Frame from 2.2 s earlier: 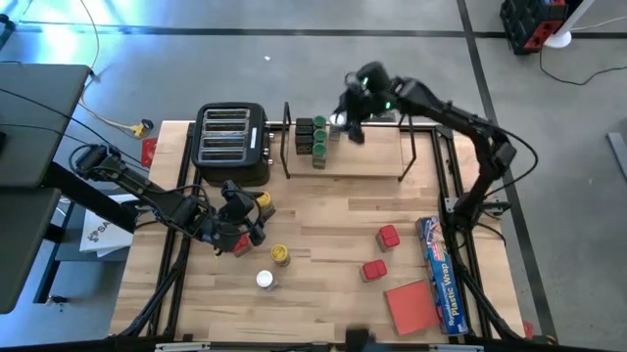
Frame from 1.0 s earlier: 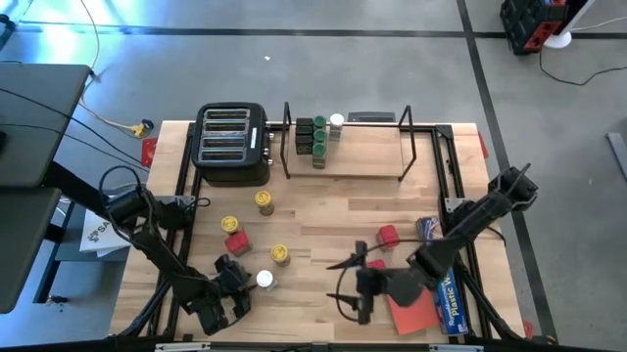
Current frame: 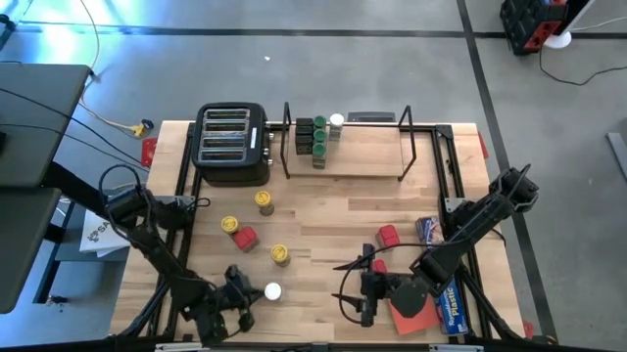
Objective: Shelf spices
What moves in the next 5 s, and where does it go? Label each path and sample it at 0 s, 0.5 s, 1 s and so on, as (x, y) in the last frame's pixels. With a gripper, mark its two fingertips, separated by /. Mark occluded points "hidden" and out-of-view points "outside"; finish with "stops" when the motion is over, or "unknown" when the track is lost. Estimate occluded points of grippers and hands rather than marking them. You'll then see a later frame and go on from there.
white-lid spice jar: (274, 292) (285, 293) (304, 268) (319, 248) (320, 244) (321, 240) (322, 233) (323, 225) hidden hidden hidden
yellow-lid spice jar: (280, 255) (280, 255) (292, 248) (301, 242) stops
robot's left gripper: (266, 291)/(266, 291) (286, 305)/(286, 305) (315, 280)/(315, 280) (285, 274)/(285, 274) stops
robot's right gripper: (333, 293)/(334, 270) (330, 289)/(332, 265) (330, 286)/(333, 264) (319, 295)/(319, 275) (314, 276)/(319, 258) (331, 272)/(337, 254) (320, 261)/(320, 258) (340, 236)/(340, 235) (328, 239)/(329, 228) (321, 229)/(321, 210) (318, 230)/(318, 214)

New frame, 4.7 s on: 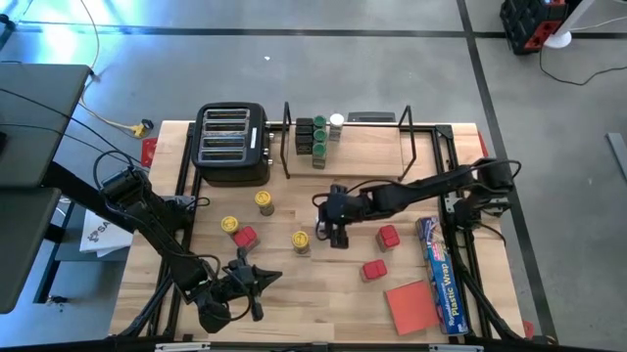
white-lid spice jar: hidden hidden (334, 168) (335, 150) (335, 150) (335, 150) (335, 149) (335, 146) (335, 143) stops
robot's right gripper: (321, 231)/(321, 211) (319, 227)/(319, 214) (333, 159)/(339, 149) (332, 148)/(337, 139) (328, 144)/(335, 130) (334, 177)/(336, 170) (336, 161)/(337, 160) (335, 155)/(336, 154) (336, 148)/(337, 147) (332, 153)/(333, 151) (331, 148)/(332, 146)

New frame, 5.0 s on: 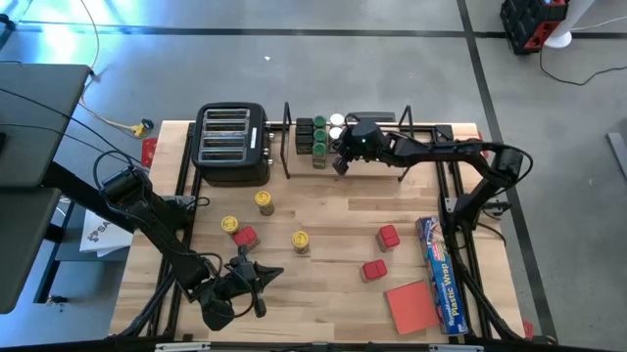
yellow-lid spice jar: (301, 242) (301, 242) (301, 242) (301, 242) (301, 242) (301, 242) (301, 242) (301, 242) (304, 238) (311, 222) (318, 207)
robot's left gripper: (283, 270)/(283, 270) (283, 271)/(283, 271) (283, 271)/(283, 271) (283, 271)/(283, 271) (283, 271)/(283, 271) (283, 271)/(283, 271) (280, 277)/(280, 277) (290, 258)/(290, 258) (297, 242)/(297, 242) (284, 246)/(284, 246) (276, 253)/(276, 253)
robot's right gripper: (331, 148)/(332, 146) (344, 134)/(346, 133) (342, 140)/(343, 138) (332, 146)/(334, 145) (328, 143)/(330, 142) (329, 144)/(330, 143) (326, 234)/(326, 231) (304, 264)/(302, 250) (302, 248)/(302, 227) (299, 241)/(302, 221) (305, 233)/(307, 220)

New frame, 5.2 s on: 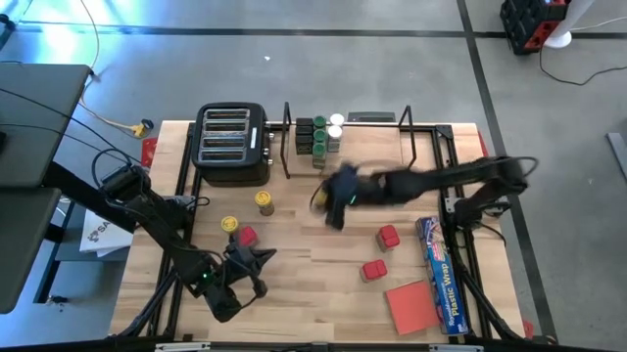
yellow-lid spice jar: (321, 200) hidden hidden hidden (349, 131) stops
yellow-lid spice jar: (265, 203) (265, 203) (265, 203) (265, 203) (265, 203) (265, 203) (265, 203) hidden hidden (288, 214) (289, 218)
robot's left gripper: (276, 251)/(276, 251) (290, 250)/(290, 250) (292, 266)/(292, 266) (287, 255)/(287, 255) (287, 255)/(287, 255) (284, 245)/(284, 245) (259, 198)/(263, 206) (257, 188)/(269, 204) (282, 199)/(292, 216) (298, 199)/(306, 216) (251, 182)/(265, 198)
robot's right gripper: (318, 200)/(322, 186) (351, 134)/(357, 124) (345, 127)/(350, 118) (344, 132)/(349, 123) (344, 136)/(352, 123) (358, 133)/(367, 117) (348, 186)/(353, 165) (349, 210)/(354, 189) (349, 217)/(353, 195) (333, 224)/(337, 203) (284, 223)/(289, 202)

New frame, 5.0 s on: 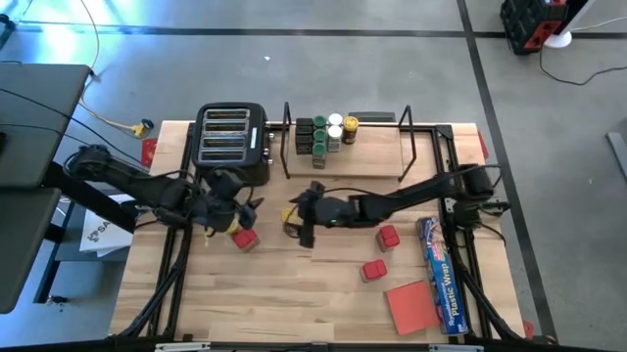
yellow-lid spice jar: (289, 218) (289, 218) (289, 218) hidden hidden (349, 155) (350, 153) (350, 153) (350, 152) (351, 150) (350, 146)
robot's left gripper: (251, 182)/(265, 198) (251, 187)/(264, 204) (251, 187)/(265, 203) (251, 190)/(265, 206) (251, 191)/(265, 207) (252, 191)/(266, 208) (252, 191)/(266, 208) (253, 192)/(267, 209) (256, 196)/(270, 213) stops
robot's right gripper: (284, 223)/(289, 202) (280, 220)/(287, 202) (284, 223)/(288, 210) (326, 198)/(326, 183) (344, 159)/(348, 146) (343, 154)/(348, 141) (343, 148)/(350, 133) (347, 191)/(350, 174) (345, 179)/(347, 176) (351, 158)/(351, 157) (351, 152)/(351, 152)

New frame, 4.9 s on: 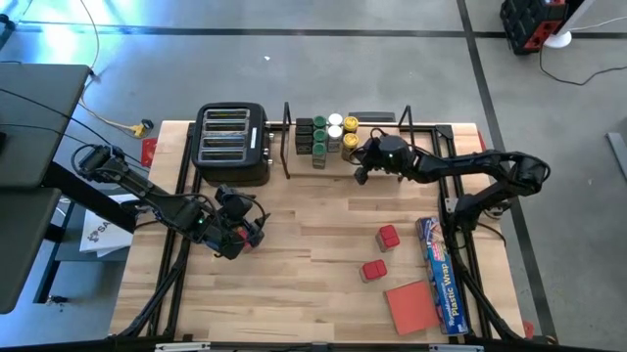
yellow-lid spice jar: hidden hidden (231, 228) (233, 228) (235, 228) (257, 223) (292, 216) (307, 215) (319, 215) stops
robot's left gripper: (257, 196)/(270, 213) (257, 208)/(268, 227) (215, 231)/(228, 246) (215, 219)/(228, 235) (230, 211)/(242, 228) (244, 205)/(252, 217) (301, 205)/(308, 216) (316, 202)/(325, 217) (312, 196)/(321, 212) (268, 194)/(282, 210) (262, 203)/(276, 218)
robot's right gripper: (351, 153)/(351, 153) (344, 165)/(344, 165) (338, 190)/(338, 190) (338, 189)/(338, 189) (338, 189)/(338, 189) (338, 189)/(338, 188) (338, 192)/(338, 192) (342, 208)/(342, 208) (339, 222)/(339, 220) (320, 231)/(319, 212) (311, 219)/(315, 201)

